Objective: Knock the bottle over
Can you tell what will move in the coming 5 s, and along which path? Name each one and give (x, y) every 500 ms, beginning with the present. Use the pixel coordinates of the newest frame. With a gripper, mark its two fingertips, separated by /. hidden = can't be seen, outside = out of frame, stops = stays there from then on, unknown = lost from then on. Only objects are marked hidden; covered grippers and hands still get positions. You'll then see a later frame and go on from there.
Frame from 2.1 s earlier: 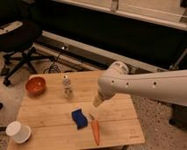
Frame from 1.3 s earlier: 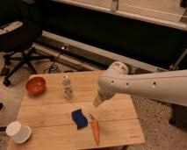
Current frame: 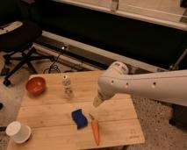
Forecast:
robot's right gripper: (94, 104)/(109, 89) (94, 104)/(109, 89) (94, 104)/(109, 89) (94, 104)/(109, 89) (90, 97)/(103, 81) (83, 85)/(91, 74) (73, 74)/(74, 72) (63, 71)/(64, 71) (55, 74)/(56, 73) (52, 76)/(52, 75) (60, 79)/(60, 78)

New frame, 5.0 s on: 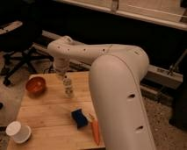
clear plastic water bottle: (68, 87) (92, 92) (98, 93) (98, 93) (97, 92) (97, 92) (97, 92) (97, 92) (97, 92) (94, 93) (87, 96)
robot's right gripper: (60, 79)/(60, 78) (83, 85)/(84, 83) (88, 86)/(89, 84) (88, 86)/(89, 84) (83, 81)/(84, 80) (85, 75)/(86, 73) (99, 76)/(101, 74) (111, 83)/(113, 81) (116, 87)/(118, 85) (108, 85)/(109, 84) (84, 86)/(85, 85)

